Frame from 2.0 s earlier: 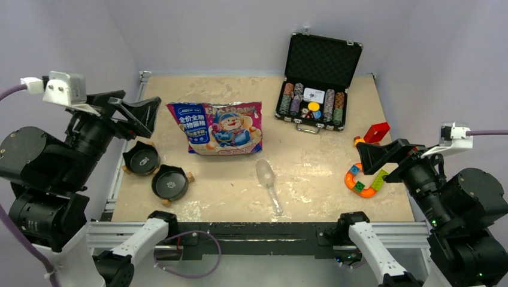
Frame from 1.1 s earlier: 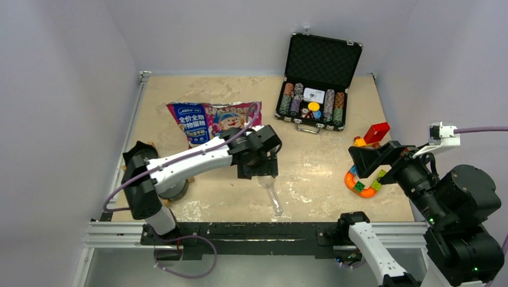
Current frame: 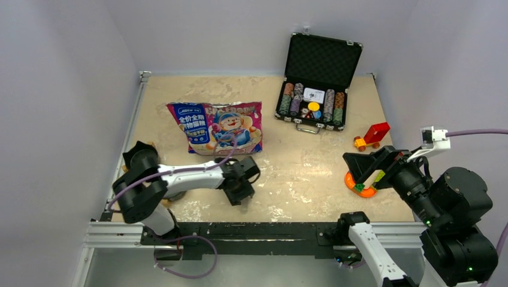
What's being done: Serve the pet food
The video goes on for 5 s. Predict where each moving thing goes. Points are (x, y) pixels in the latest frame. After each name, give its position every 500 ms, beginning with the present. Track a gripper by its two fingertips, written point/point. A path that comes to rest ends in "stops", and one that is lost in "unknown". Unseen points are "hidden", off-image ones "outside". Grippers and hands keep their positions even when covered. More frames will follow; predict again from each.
pink and blue pet food bag: (218, 128) (218, 128) (218, 128) (218, 128) (218, 128) (222, 126) (250, 134) (265, 162) (260, 166) stops
clear plastic scoop: (240, 183) (213, 185) (206, 187) stops
robot's left gripper: (239, 202)/(249, 197) (202, 207)/(211, 197) (185, 149)/(204, 130) (203, 103)/(211, 77) (210, 113)/(214, 90) (210, 105)/(210, 105) (250, 120)/(250, 120) (256, 139)/(256, 139) (250, 137)/(250, 137) stops
robot's right gripper: (346, 150)/(370, 150) (340, 150)/(363, 150) (338, 150)/(362, 150) (337, 146)/(360, 147) (339, 144)/(363, 146) (340, 140)/(364, 142) (335, 147)/(359, 146) (312, 150)/(333, 145) (278, 147)/(291, 143) (253, 137)/(263, 131) (253, 138)/(256, 135)

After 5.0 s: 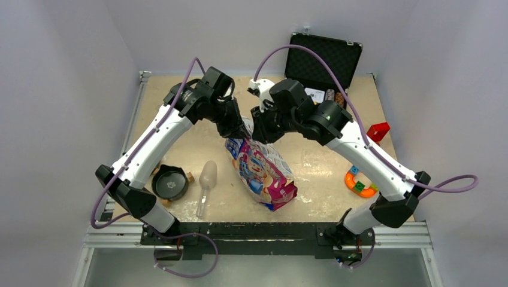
robot's left gripper: (250, 137)/(250, 137) (249, 136)/(249, 136) (249, 136)/(249, 136) (249, 136)/(249, 136) (249, 135)/(251, 133) (232, 134)/(240, 127) (246, 137)/(251, 132) (246, 136)/(248, 133) (253, 139)/(254, 138) (256, 134)/(256, 134) (253, 132)/(253, 132)
robot's right gripper: (253, 138)/(256, 135) (250, 142)/(256, 137) (250, 142)/(254, 139) (249, 144)/(254, 139) (253, 139)/(253, 139) (255, 138)/(255, 138) (256, 140)/(256, 140) (256, 139)/(256, 139) (256, 140)/(256, 140) (258, 137)/(258, 137) (263, 134)/(263, 134)

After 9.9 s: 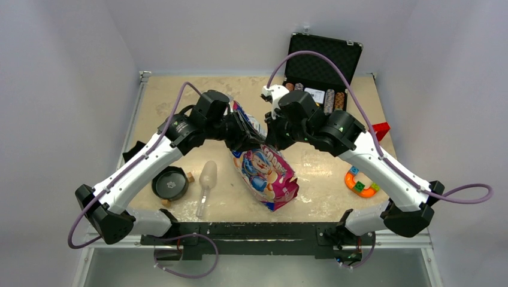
pink and blue pet food bag: (264, 161) (264, 161) (264, 161) (264, 161) (264, 162) (263, 162) (263, 162) (263, 162) (263, 162) (266, 162) (292, 155)
robot's left gripper: (261, 146)/(264, 142) (264, 142)/(265, 142) (261, 145)/(261, 145) (248, 155)/(248, 155) (242, 156)/(243, 155) (241, 147)/(253, 139) (241, 140)/(249, 136) (243, 142)/(243, 142) (243, 142)/(243, 142) (238, 135)/(245, 134) (225, 126)/(239, 123)
robot's right gripper: (268, 140)/(268, 140) (267, 141)/(267, 141) (265, 147)/(268, 145) (280, 141)/(280, 141) (278, 144)/(278, 144) (275, 146)/(275, 146) (266, 139)/(271, 137) (262, 138)/(270, 135) (266, 132)/(267, 131) (278, 130)/(278, 130) (315, 122)/(315, 122)

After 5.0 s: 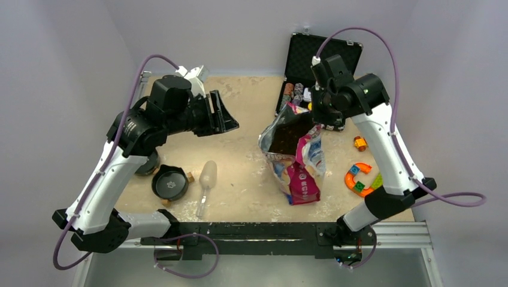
pink and blue pet food bag: (294, 155) (307, 155) (295, 158) (298, 158) (302, 158) (305, 158) (307, 157) (313, 160) stops
clear plastic scoop: (206, 187) (206, 187) (206, 187) (206, 187) (206, 187) (206, 187) (206, 187) (206, 187) (206, 187) (214, 183) (235, 171)
robot's left gripper: (224, 126)/(238, 124) (203, 151)/(217, 152) (229, 154)/(245, 154) (256, 145)/(262, 145) (271, 138)/(271, 138) (257, 134)/(265, 133) (259, 153)/(260, 152) (302, 152)/(303, 151) (244, 160)/(255, 158) (201, 194)/(213, 193) (211, 199)/(212, 199)
robot's right gripper: (317, 119)/(317, 119) (294, 125)/(294, 125) (274, 133)/(275, 133) (284, 136)/(284, 136) (294, 139)/(300, 138) (308, 135)/(308, 135) (313, 130)/(313, 130) (311, 136)/(311, 136) (302, 141)/(302, 141) stops

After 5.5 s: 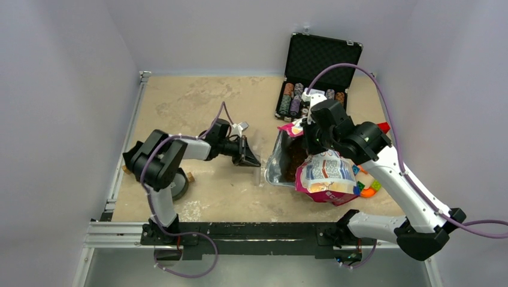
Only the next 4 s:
clear plastic scoop: (259, 159) (252, 157) (248, 156) (248, 156) (249, 156) (254, 152) (238, 155) (229, 163) (256, 172)
robot's left gripper: (260, 165)/(260, 165) (252, 167)/(254, 165) (239, 165)/(247, 163) (236, 163)/(254, 167) (242, 162)/(259, 168) (255, 157)/(259, 157) (247, 163)/(251, 163) (223, 166)/(227, 168) (255, 179)/(260, 178)

